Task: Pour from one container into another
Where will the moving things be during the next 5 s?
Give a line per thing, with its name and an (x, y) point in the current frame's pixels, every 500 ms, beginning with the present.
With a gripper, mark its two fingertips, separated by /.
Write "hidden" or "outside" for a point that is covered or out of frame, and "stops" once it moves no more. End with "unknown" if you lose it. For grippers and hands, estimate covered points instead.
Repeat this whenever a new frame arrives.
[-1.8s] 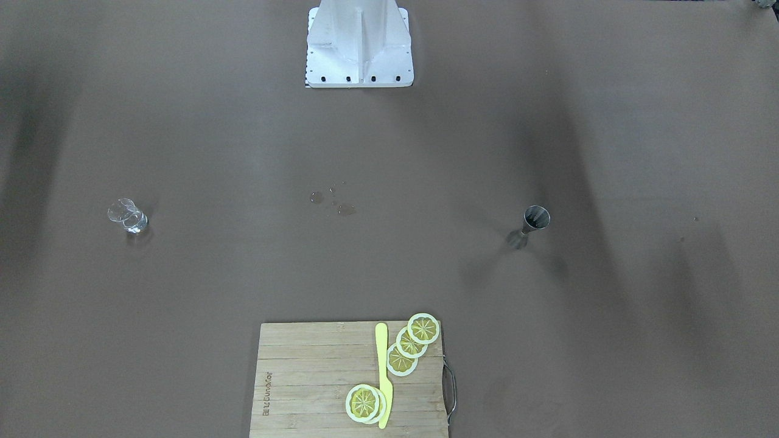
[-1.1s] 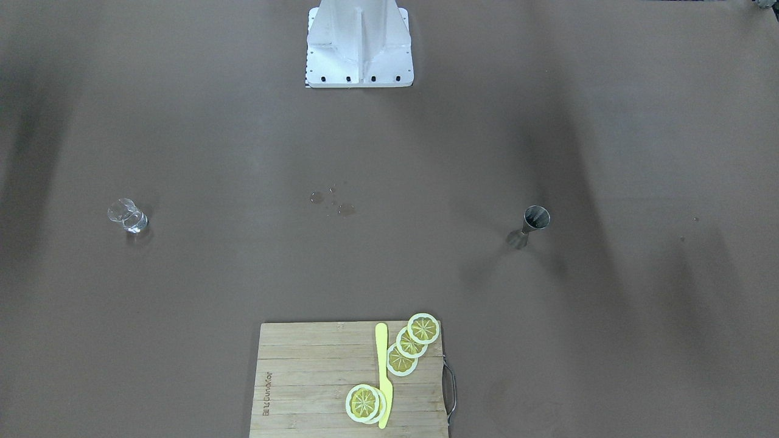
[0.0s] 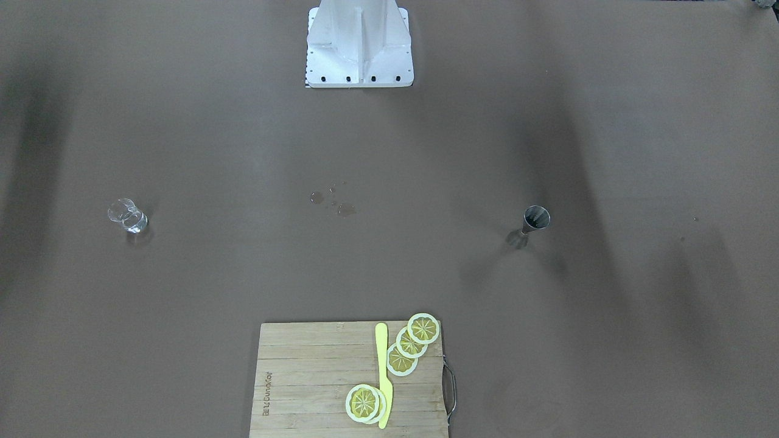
robot's left gripper: outside outside outside (778, 111)/(746, 128) (763, 111)/(730, 127) (749, 101)/(717, 116) (721, 97)/(687, 115) (686, 106)/(644, 120) (651, 130)/(602, 138) (602, 130)/(552, 134) (575, 131)/(527, 135)
robot's right gripper: outside outside outside outside outside outside (3, 165)/outside (13, 158)/outside (27, 152)/outside (38, 154)/outside (43, 160)/(10, 198)

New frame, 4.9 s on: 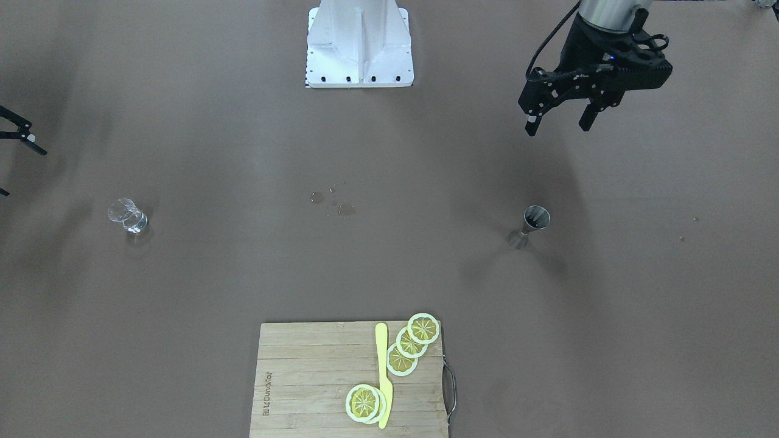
robot's left gripper: (575, 129)/(527, 134) (584, 138)/(540, 138) (559, 133)/(514, 134) (561, 144)/(515, 146) (549, 164)/(506, 165) (541, 174)/(499, 176) (531, 186)/(491, 189) (533, 195)/(494, 198) (543, 207)/(503, 211) (549, 215)/(509, 221) (550, 222)/(510, 229)
robot's right gripper: (41, 158)/(8, 196) (53, 174)/(18, 211) (87, 183)/(52, 219) (109, 183)/(75, 218) (118, 188)/(87, 223) (124, 184)/(94, 220) (124, 183)/(94, 220) (123, 181)/(94, 217) (122, 174)/(95, 211) (122, 180)/(96, 217) (127, 195)/(102, 232)

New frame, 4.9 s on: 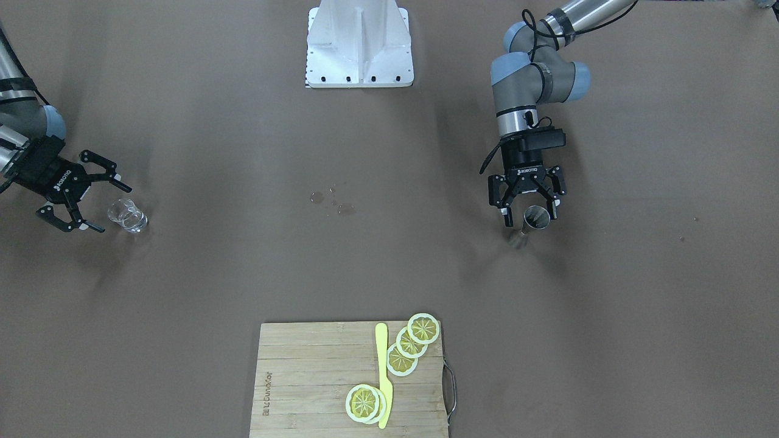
robot's left gripper: (552, 221)/(512, 227) (549, 230)/(509, 237) (548, 236)/(510, 244) (543, 240)/(513, 246) (546, 240)/(517, 246) (546, 238)/(516, 245) (543, 239)/(514, 246) (542, 241)/(517, 247) (540, 242)/(519, 247) (535, 243)/(522, 246) (535, 236)/(525, 238)
robot's right gripper: (127, 194)/(101, 231) (129, 201)/(103, 238) (132, 207)/(105, 244) (133, 209)/(106, 245) (134, 208)/(107, 244) (138, 207)/(111, 243) (143, 206)/(118, 240) (144, 209)/(123, 237) (142, 210)/(125, 234) (142, 211)/(128, 230) (145, 206)/(132, 226)

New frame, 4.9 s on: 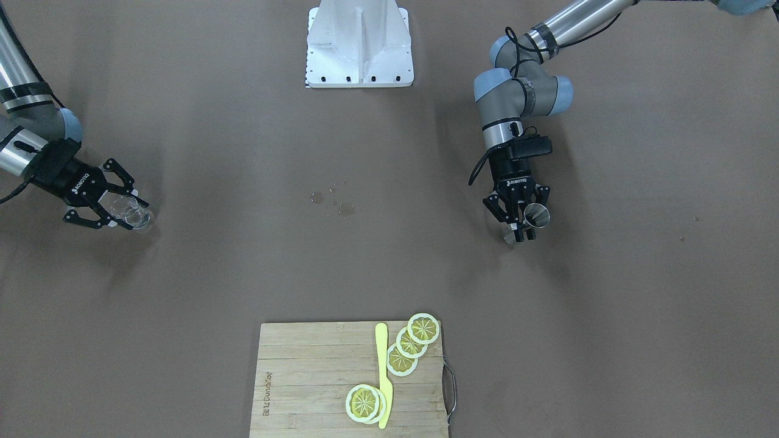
clear glass measuring cup: (130, 213) (128, 213) (126, 214) (137, 213) (162, 210) (187, 207) (218, 201) (232, 199) (241, 198) (244, 194) (246, 190)
steel jigger: (527, 224) (517, 216) (507, 208) (501, 204) (499, 205) (498, 207) (456, 220) (409, 216) (366, 207) (354, 198) (342, 190)
robot's left gripper: (533, 237)/(524, 239) (533, 231)/(523, 232) (509, 225)/(498, 224) (509, 228)/(498, 226) (497, 225)/(486, 222) (500, 229)/(489, 226) (472, 238)/(460, 234) (405, 245)/(397, 239) (364, 229)/(357, 221) (347, 219)/(342, 210) (326, 203)/(321, 194)
robot's right gripper: (146, 206)/(132, 226) (138, 204)/(124, 225) (143, 207)/(129, 230) (138, 216)/(123, 240) (156, 215)/(141, 239) (202, 204)/(189, 228) (236, 197)/(223, 222) (253, 195)/(242, 219) (256, 196)/(245, 219) (262, 195)/(253, 218) (264, 189)/(256, 212)

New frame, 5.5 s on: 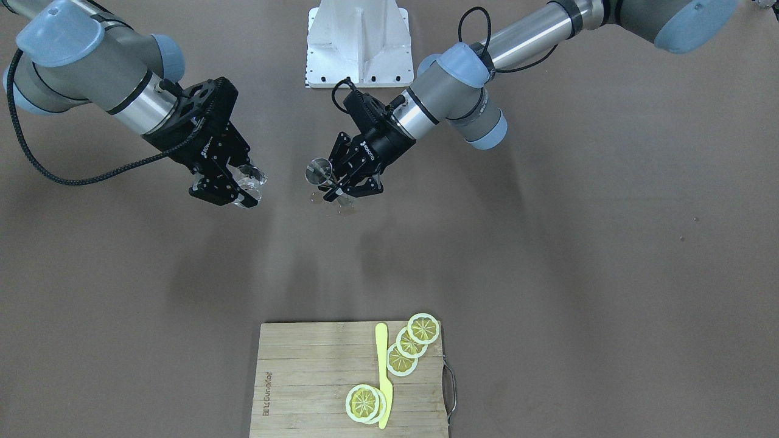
clear glass measuring cup: (248, 186) (261, 171) (275, 165) (283, 165) (289, 166) (294, 167) (297, 168) (300, 169) (299, 170) stops
robot's right gripper: (259, 184)/(253, 206) (267, 168)/(264, 190) (280, 161)/(279, 183) (287, 159)/(287, 181) (290, 159)/(291, 181) (293, 159)/(295, 182) (295, 160)/(298, 182) (301, 160)/(304, 182) (299, 162)/(303, 184) stops

